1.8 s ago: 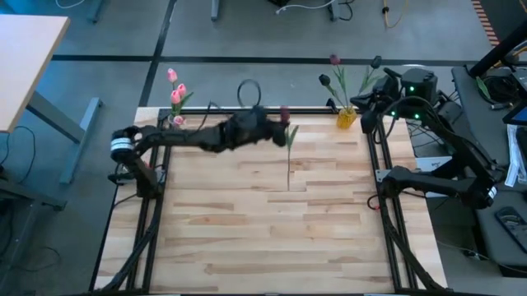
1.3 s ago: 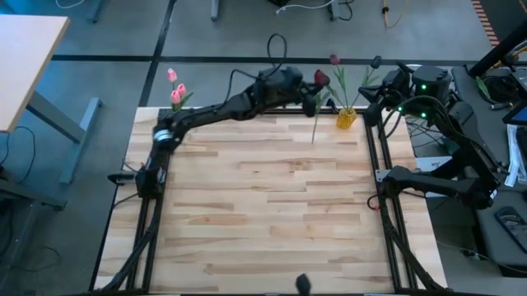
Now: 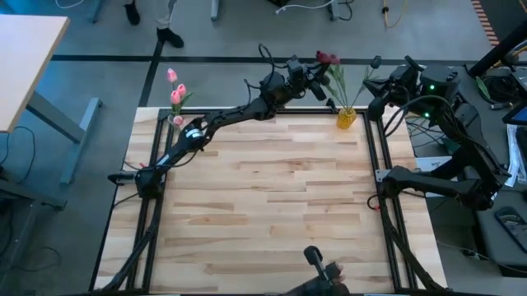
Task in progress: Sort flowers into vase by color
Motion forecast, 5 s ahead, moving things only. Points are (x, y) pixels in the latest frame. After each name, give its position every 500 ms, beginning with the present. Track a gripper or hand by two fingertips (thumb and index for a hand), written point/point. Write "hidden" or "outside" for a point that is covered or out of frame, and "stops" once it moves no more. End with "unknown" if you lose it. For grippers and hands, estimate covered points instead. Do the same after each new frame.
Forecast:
dark red tulip: (333, 77) (332, 78) (331, 75) (333, 75) (336, 81) (337, 85) (336, 86) (337, 90) (336, 93) (334, 98) (333, 99)
operator's hand: (325, 277)/(341, 266) (323, 273)/(339, 263) (322, 272)/(339, 261) (326, 276)/(343, 267) (331, 282)/(346, 273) (332, 284)/(348, 276) (331, 282)/(347, 274) (326, 280)/(343, 272) (321, 277)/(341, 267) stops
robot's left gripper: (330, 60)/(330, 60) (328, 63)/(328, 63) (325, 53)/(325, 53) (327, 53)/(327, 53) (333, 63)/(333, 63) (335, 71)/(335, 71) (334, 69)/(334, 69) (335, 76)/(335, 76) (335, 77)/(337, 80) (334, 78)/(338, 84) (332, 73)/(337, 79)

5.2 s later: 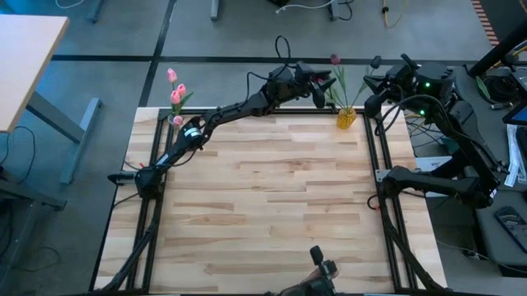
dark red tulip: (333, 99) (333, 100) (333, 100) (333, 100) (340, 102) (351, 106) stops
robot's left gripper: (331, 72)/(336, 78) (325, 53)/(329, 59) (325, 64)/(325, 64) (325, 65)/(325, 65) (331, 74)/(331, 74) (333, 68)/(333, 68) (341, 89)/(341, 89) (349, 126)/(349, 126) (318, 145)/(318, 145) (274, 144)/(274, 144) (255, 149)/(255, 149)
robot's right gripper: (364, 78)/(364, 78) (364, 78)/(364, 78) (364, 78)/(365, 78) (364, 78)/(364, 78) (364, 78)/(364, 78) (364, 80)/(364, 80) (355, 91)/(355, 91) (354, 102)/(354, 102) (350, 110)/(350, 110) (333, 122)/(333, 122) (325, 142)/(325, 142)

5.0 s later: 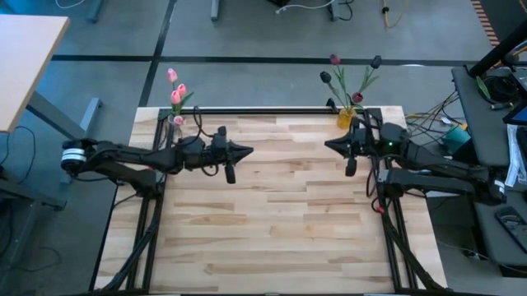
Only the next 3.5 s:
robot's left gripper: (255, 149)/(255, 149) (233, 159)/(233, 159) (219, 164)/(219, 164) (209, 161)/(209, 161) (208, 155)/(208, 155) (210, 156)/(210, 156) stops
robot's right gripper: (325, 142)/(325, 142) (327, 149)/(327, 149) (334, 156)/(334, 156) (336, 158)/(336, 158) (336, 152)/(336, 152) stops

